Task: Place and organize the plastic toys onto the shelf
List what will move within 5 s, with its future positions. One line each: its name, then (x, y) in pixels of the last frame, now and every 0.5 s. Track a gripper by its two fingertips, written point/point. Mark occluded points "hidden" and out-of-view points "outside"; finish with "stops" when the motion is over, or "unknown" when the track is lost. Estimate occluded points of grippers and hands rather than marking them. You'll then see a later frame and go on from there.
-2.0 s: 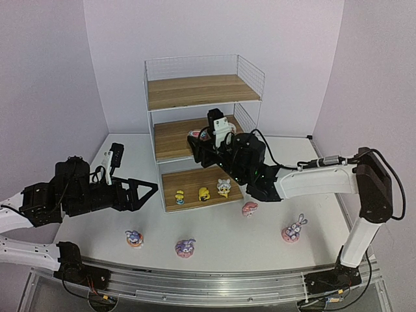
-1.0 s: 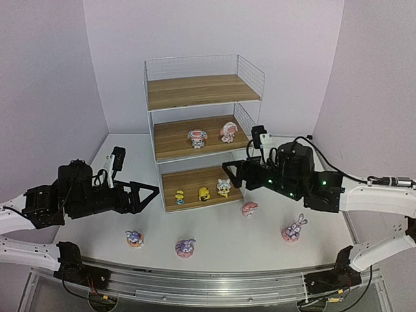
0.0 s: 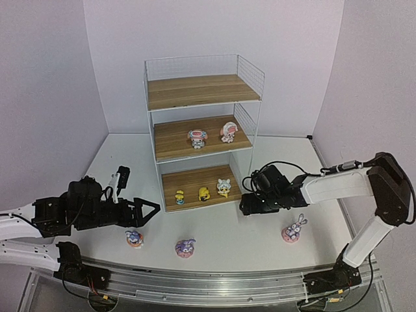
pink hooded figurine: hidden hidden (224, 214) (200, 215) (195, 214) (189, 194) (187, 191) (186, 188) (183, 187) (181, 187) (185, 175)
robot's left gripper: (140, 206)/(158, 208) (143, 206)/(161, 207) (178, 222)/(188, 231) (195, 220)/(196, 229) (196, 219)/(197, 222) (193, 199)/(195, 201) (191, 196)/(193, 198) (191, 195)/(193, 196) (189, 191)/(191, 192) (185, 193)/(189, 197) (159, 189)/(171, 191)
robot's right gripper: (241, 207)/(260, 206) (245, 210)/(258, 208) (208, 217)/(214, 213) (190, 219)/(193, 216) (187, 211)/(193, 208) (191, 193)/(199, 189) (187, 192)/(193, 188) (184, 187)/(190, 185) (183, 181)/(188, 182) (180, 184)/(184, 184) (181, 170)/(190, 168)

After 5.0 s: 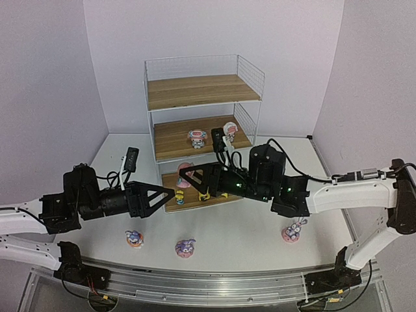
pink hooded figurine: (185, 175) (171, 155) (168, 144) stops
robot's left gripper: (162, 188)/(173, 192) (116, 197)/(137, 186) (113, 197)/(134, 186) (111, 197)/(132, 186) (109, 198)/(130, 188) (108, 200)/(128, 189) (107, 200)/(128, 190) (107, 200)/(127, 190) (106, 199)/(127, 189) (108, 197)/(128, 187) (112, 194)/(133, 185)
robot's right gripper: (181, 172)/(190, 170) (164, 154)/(178, 151) (160, 145)/(175, 142) (162, 141)/(178, 139) (162, 141)/(177, 139) (161, 142)/(176, 140) (159, 142)/(180, 139) (157, 145)/(184, 142) (157, 148)/(187, 144) (157, 157)/(191, 149) (183, 154)/(216, 149)

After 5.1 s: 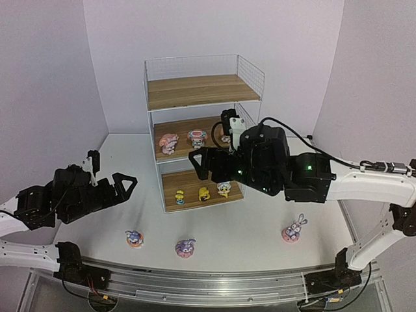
purple bunny on pink donut: (293, 229) (293, 229) (293, 229) (293, 229) (293, 229) (293, 229) (293, 229) (293, 229) (293, 229) (292, 229) (289, 220)
robot's left gripper: (114, 190)/(136, 181) (127, 176)/(150, 168) (122, 173)/(144, 163) (122, 174)/(144, 164) (123, 175)/(145, 166) (120, 181)/(141, 172) (120, 199)/(142, 192) (125, 203)/(148, 196) (127, 203)/(149, 196) stops
robot's right gripper: (190, 156)/(218, 154) (176, 162)/(185, 162) (168, 152)/(173, 152) (164, 148)/(168, 148) (163, 149)/(167, 149) (164, 163)/(178, 162) (228, 216)/(253, 215) (286, 217)/(310, 229) (294, 215)/(313, 227) (292, 221)/(299, 225) (294, 212)/(300, 215)

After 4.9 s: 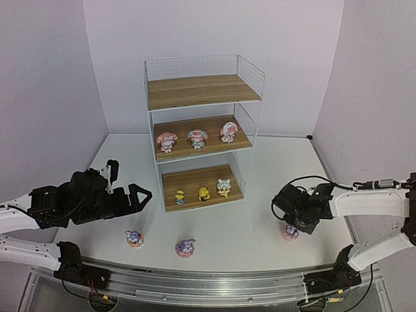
purple bunny on pink donut: (291, 228) (282, 187) (248, 114) (242, 83) (236, 77) (230, 77) stops
robot's right gripper: (294, 218)/(300, 221) (283, 180)/(289, 181) (246, 101)/(252, 101) (240, 68)/(247, 69) (234, 66)/(241, 67) (227, 71)/(239, 73) (226, 74)/(237, 75) (220, 68)/(240, 69) (182, 170)/(208, 150) (186, 264)/(207, 247) (179, 253)/(200, 246)

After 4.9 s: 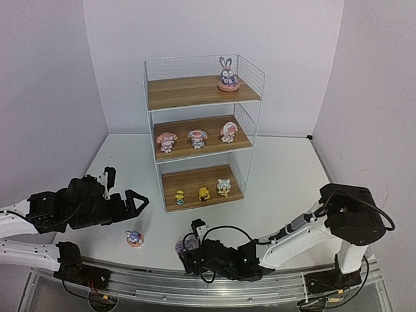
purple bunny on pink cushion: (186, 246) (187, 246) (186, 247) (194, 203) (206, 107) hidden hidden hidden hidden hidden (203, 84)
robot's right gripper: (180, 254)/(201, 247) (175, 245)/(194, 242) (183, 244)/(191, 243) (189, 193)/(200, 191) (204, 97)/(216, 99) (202, 80)/(214, 81) (200, 81)/(211, 82) (198, 80)/(209, 82) (195, 80)/(211, 83) (193, 84)/(214, 88) (199, 83)/(230, 89)

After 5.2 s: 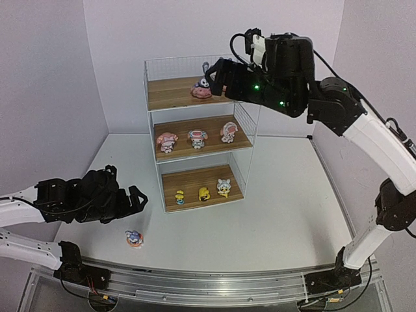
robot's left gripper: (121, 209)/(146, 200) (119, 218)/(144, 209) (118, 220)/(143, 211) (118, 220)/(143, 210) (117, 220)/(142, 210) (119, 220)/(143, 210) (121, 221)/(146, 211) (121, 220)/(146, 211) (121, 220)/(146, 211) (121, 220)/(146, 211) (120, 227)/(147, 220)
robot's right gripper: (207, 75)/(239, 82) (193, 83)/(226, 87) (182, 83)/(217, 85) (179, 86)/(213, 88) (177, 83)/(210, 88) (187, 92)/(220, 93) (201, 87)/(226, 87) (195, 98)/(214, 95) (194, 94)/(210, 93) (191, 94)/(213, 92) (219, 103)/(248, 98)

